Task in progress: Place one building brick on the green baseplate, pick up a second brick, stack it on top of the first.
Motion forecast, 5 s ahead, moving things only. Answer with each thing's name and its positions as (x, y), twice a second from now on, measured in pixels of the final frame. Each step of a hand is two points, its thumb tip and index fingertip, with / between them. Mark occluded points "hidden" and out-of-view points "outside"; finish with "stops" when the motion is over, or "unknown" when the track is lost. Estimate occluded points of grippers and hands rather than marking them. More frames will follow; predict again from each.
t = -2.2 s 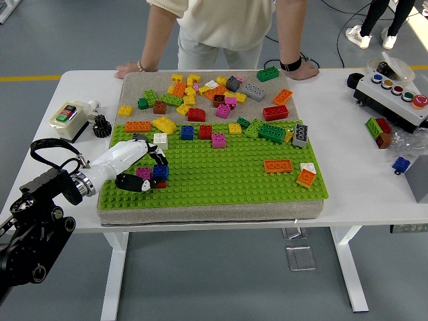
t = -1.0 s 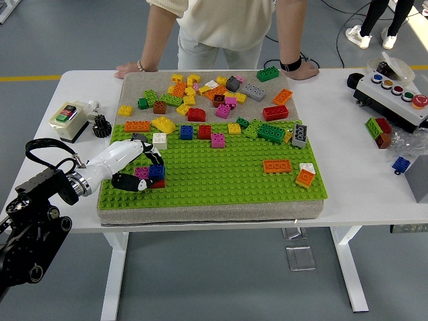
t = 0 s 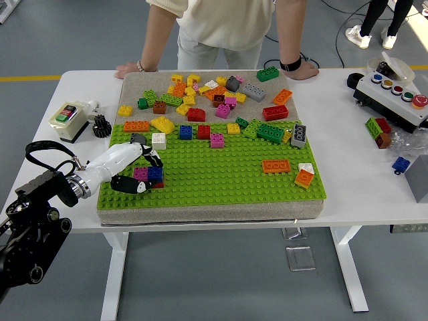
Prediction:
robot hand: (156, 181)/(161, 167) (155, 183)/(160, 167) (155, 183)/(159, 165) (158, 184)/(158, 160) (160, 192)/(159, 159) (160, 194)/(156, 168) (161, 196)/(155, 170) (162, 196)/(156, 171) (163, 196)/(156, 171) (162, 197)/(156, 173) (162, 185)/(156, 161)

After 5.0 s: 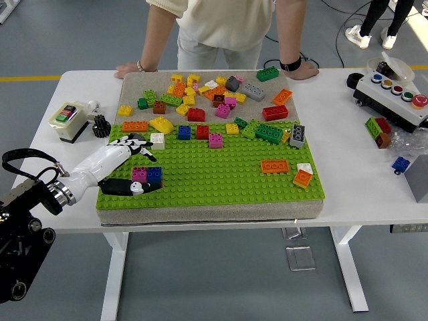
yellow curved brick: (162, 125) (162, 125) (162, 125) (162, 125) (163, 116) (184, 119) (185, 159) stops
robot hand: (162, 185)/(156, 161) (162, 192)/(155, 168) (158, 184)/(152, 160) (139, 156)/(132, 120) (116, 114)/(112, 79) (122, 114)/(117, 81) (129, 123)/(125, 95) (143, 142)/(141, 117) (155, 152)/(159, 133) (172, 166)/(178, 142) (180, 166)/(185, 135)
human hand on the left: (128, 64)/(116, 68) (122, 65)/(111, 66) (171, 113)/(152, 122) (165, 118)/(154, 127) (166, 110)/(152, 120) (182, 117)/(175, 125) (183, 158)/(176, 160) (189, 121)/(183, 128) (145, 74)/(137, 77) (138, 68)/(128, 70) (139, 69)/(128, 72)

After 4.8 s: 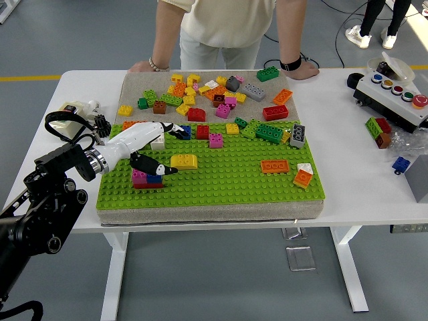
robot hand: (178, 170)/(185, 138) (183, 161)/(187, 130) (181, 151)/(188, 136) (185, 164)/(190, 140) (187, 169)/(191, 144) (187, 170)/(190, 144) (187, 172)/(189, 148) (187, 172)/(190, 152) (186, 170)/(190, 154) (186, 167)/(189, 153) (186, 160)/(190, 147)

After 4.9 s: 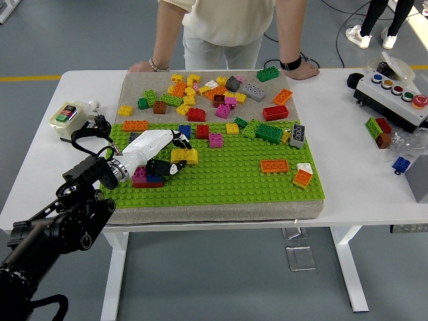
yellow curved brick: (184, 156) (187, 148) (182, 143) (164, 151) (151, 156) (146, 162) (145, 166) stops
robot hand: (186, 162)/(190, 148) (188, 154)/(192, 140) (183, 149)/(188, 134) (165, 157)/(170, 142) (152, 163)/(157, 148) (147, 169)/(153, 154) (146, 173)/(152, 158) (146, 174)/(152, 159) stops

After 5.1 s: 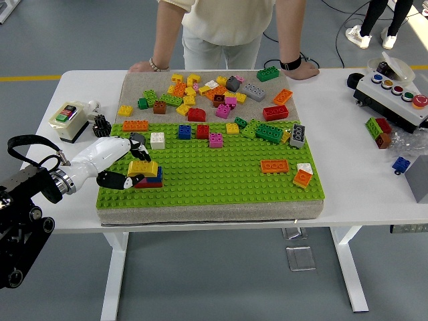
robot hand: (144, 176)/(149, 161) (145, 177)/(150, 161) (146, 178)/(150, 160) (148, 178)/(152, 160) (151, 175)/(154, 158) (152, 175)/(155, 158) (152, 175)/(155, 159) (143, 168)/(145, 150) (128, 164)/(129, 144) (123, 166)/(124, 145) (125, 171)/(127, 151)

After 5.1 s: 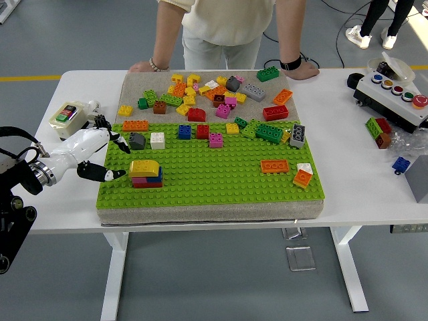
robot hand: (126, 172)/(128, 152) (128, 173)/(130, 152) (130, 173)/(132, 152) (130, 172)/(132, 151) (125, 166)/(127, 145) (123, 167)/(125, 146) (143, 186)/(140, 163) (150, 187)/(146, 164) (150, 186)/(146, 165) (150, 187)/(146, 166) (152, 189)/(148, 167)

